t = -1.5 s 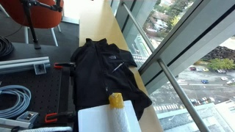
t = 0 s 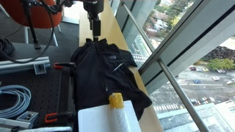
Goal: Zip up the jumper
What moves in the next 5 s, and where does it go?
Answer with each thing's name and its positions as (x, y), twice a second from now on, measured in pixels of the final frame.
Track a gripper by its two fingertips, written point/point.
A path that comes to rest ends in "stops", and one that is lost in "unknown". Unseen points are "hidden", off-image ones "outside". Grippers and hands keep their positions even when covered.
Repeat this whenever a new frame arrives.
small metal zipper pull: (106, 89) (106, 89) (106, 89) (106, 89) (106, 89) (106, 89) (106, 89) (107, 89) (107, 89) (106, 86) (104, 79)
gripper: (96, 41)/(93, 30) (98, 65)/(95, 54) (108, 79)/(103, 68) (111, 85)/(106, 74) (109, 90)/(104, 79) (107, 92)/(102, 80) (108, 91)/(104, 81) (107, 89)/(105, 85) (107, 88)/(106, 87) (108, 84)/(108, 83) (105, 76)/(105, 76)

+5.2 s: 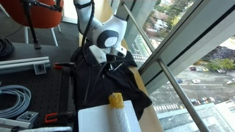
small metal zipper pull: (104, 76) (102, 68) (101, 59) (99, 53) (97, 48) (96, 44) (95, 42) (95, 43) stops
gripper: (104, 73)/(104, 73) (103, 65)/(103, 65) (102, 57)/(101, 56) (100, 51)/(100, 51) (97, 44)/(96, 43) (96, 39)/(95, 39) (96, 40)/(95, 39) (95, 41)/(94, 41) (96, 42)/(95, 41) (101, 49)/(96, 45) (108, 45)/(99, 38)

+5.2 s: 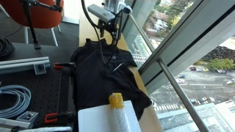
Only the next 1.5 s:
gripper: (113, 45)/(103, 38) (127, 47)/(115, 37) (124, 27)/(113, 16) (124, 16)/(115, 5)

